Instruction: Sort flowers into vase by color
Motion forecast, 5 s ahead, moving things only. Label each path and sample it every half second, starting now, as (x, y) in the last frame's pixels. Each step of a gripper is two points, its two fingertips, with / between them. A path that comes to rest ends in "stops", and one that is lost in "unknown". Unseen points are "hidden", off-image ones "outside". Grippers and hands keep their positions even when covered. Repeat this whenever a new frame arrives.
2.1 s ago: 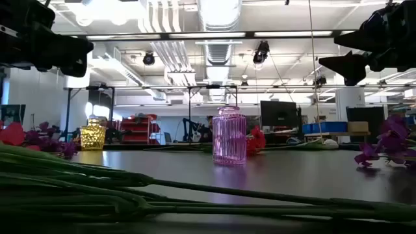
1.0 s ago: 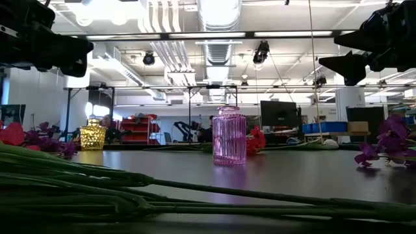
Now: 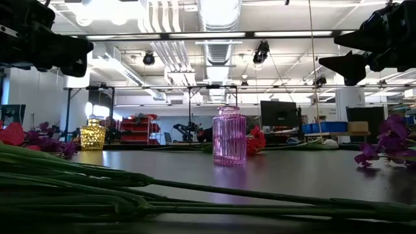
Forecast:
purple flower bunch: (46, 141) (46, 141) (46, 141) (46, 141) (46, 141) (50, 141) (61, 140) (108, 68) (105, 43) (115, 61) (99, 75)
left gripper: (94, 45)/(55, 14) (97, 28)/(70, 10) (100, 10)/(84, 5) (92, 59)/(75, 48) (40, 121)/(26, 110) (34, 139)/(17, 136) (61, 150)/(47, 149) (107, 76)/(102, 75) (106, 44)/(101, 44) (117, 53)/(113, 53) (103, 66)/(98, 66)

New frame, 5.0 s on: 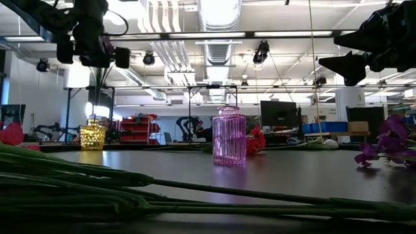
purple flower bunch: (99, 75) (94, 82) (92, 90) (97, 92) stops
purple flower bunch: (399, 145) (399, 145) (399, 145) (399, 145) (399, 145) (399, 145) (398, 144) (377, 129) (287, 62) (240, 41) (227, 44)
left gripper: (103, 66)/(98, 66) (97, 66)/(87, 63) (107, 58)/(97, 53) (140, 44)/(148, 36) (162, 58)/(167, 45) (163, 63)/(165, 49) (165, 68)/(163, 53) (156, 48)/(148, 28) (163, 42)/(160, 23) (202, 60)/(208, 47) (222, 72)/(228, 64)
right gripper: (318, 61)/(333, 40) (318, 61)/(333, 40) (318, 59)/(334, 38) (316, 54)/(330, 27) (317, 65)/(323, 36) (362, 105)/(365, 91) (407, 145)/(408, 145) (400, 143)/(403, 146) (298, 75)/(300, 72) (236, 43)/(237, 38) (227, 41)/(227, 35)

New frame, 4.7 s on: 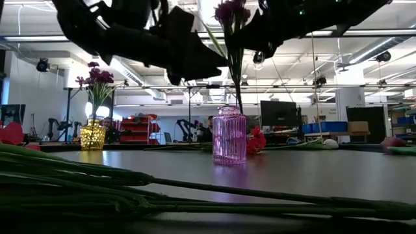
purple flower bunch: (233, 44) (222, 44) (212, 43) (143, 38) (109, 49) (109, 70) (100, 77) (93, 81) stops
left gripper: (222, 72)/(231, 63) (222, 72)/(226, 65) (222, 72)/(221, 67) (147, 63)/(144, 59) (108, 67)/(104, 64) (106, 82)/(102, 80) (104, 86)/(94, 83) (95, 94)/(79, 88) (84, 103)/(67, 94) outside outside
right gripper: (226, 42)/(228, 38) (227, 41)/(226, 33) (228, 39)/(225, 28) (233, 33)/(230, 19) (235, 32)/(232, 15) (235, 35)/(232, 16) (238, 46)/(234, 24) (239, 52)/(236, 30) (240, 55)/(237, 34) stops

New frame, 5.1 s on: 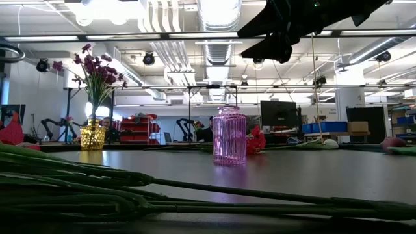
purple flower bunch: (92, 82) (92, 82) (92, 82) (92, 82) (92, 82) (91, 82) (81, 85) stops
mauve tulip: hidden hidden (95, 52) (103, 54) (117, 58) (125, 65) (110, 82) (110, 87) (113, 89) stops
left gripper: outside outside (98, 55)/(93, 53) (106, 55)/(102, 53) (121, 54)/(117, 52) (130, 58)/(126, 56) (117, 73)/(113, 71) (115, 75)/(104, 70) (116, 61)/(105, 59) (129, 57)/(132, 52) (135, 52)/(143, 45)
right gripper: (240, 55)/(237, 34) (240, 55)/(238, 35) (240, 55)/(238, 36) (241, 55)/(239, 37) (242, 55)/(240, 37) (242, 55)/(240, 37) (242, 54)/(239, 35) (242, 55)/(238, 35) (271, 98)/(256, 89) (330, 121)/(336, 114) (377, 142)/(389, 138)

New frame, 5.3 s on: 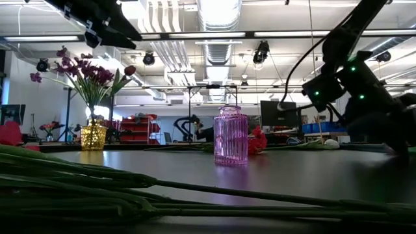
mauve tulip: (404, 148) (361, 135) (318, 123) (257, 71) (234, 25) (237, 24) (236, 29) (205, 28) (138, 45) (110, 58) (106, 65)
white tulip: hidden hidden (411, 141) (391, 148) (378, 151) stops
left gripper: (136, 48)/(142, 40) (140, 43)/(145, 33) (145, 38)/(148, 26) (166, 39)/(168, 26) (211, 35)/(214, 21) (235, 24)/(236, 14) (237, 21)/(236, 14) (208, 26)/(207, 22) (142, 43)/(139, 39) (113, 50)/(109, 47) (108, 57)/(101, 54)
right gripper: (400, 155)/(408, 155) (352, 136)/(358, 136) (303, 118)/(309, 117) (249, 56)/(251, 52) (233, 7)/(234, 5) (235, 0)/(236, 0) (232, 1)/(234, 0) (238, 1)/(240, 0) (238, 2)/(238, 0) (232, 4)/(232, 0) (235, 11)/(234, 4)

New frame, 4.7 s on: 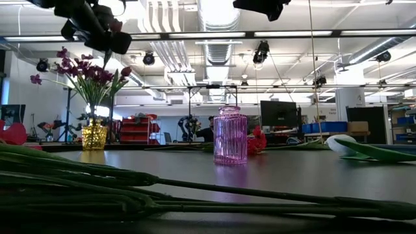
mauve tulip: (107, 58) (106, 70) (104, 81) (109, 84) stops
white tulip: (378, 151) (378, 151) (378, 151) (378, 151) (378, 151) (378, 151) (377, 151) (305, 82) (261, 40) hidden (229, 33)
left gripper: (110, 49)/(107, 47) (107, 62)/(97, 59) (103, 74)/(86, 72) (100, 50)/(89, 49) (133, 0)/(127, 0) (146, 0)/(136, 0) (147, 0)/(136, 0) (156, 22)/(145, 9) (161, 35)/(150, 14) (156, 33)/(144, 11) (150, 31)/(136, 9)
right gripper: (233, 5)/(232, 0) (237, 16)/(235, 7) (241, 27)/(237, 14) (267, 66)/(259, 52) (400, 110)/(408, 101) (400, 142)/(415, 140) (375, 161)/(381, 163) (301, 60)/(304, 61) (251, 0)/(252, 0) (238, 0)/(240, 0) (232, 0)/(234, 0)

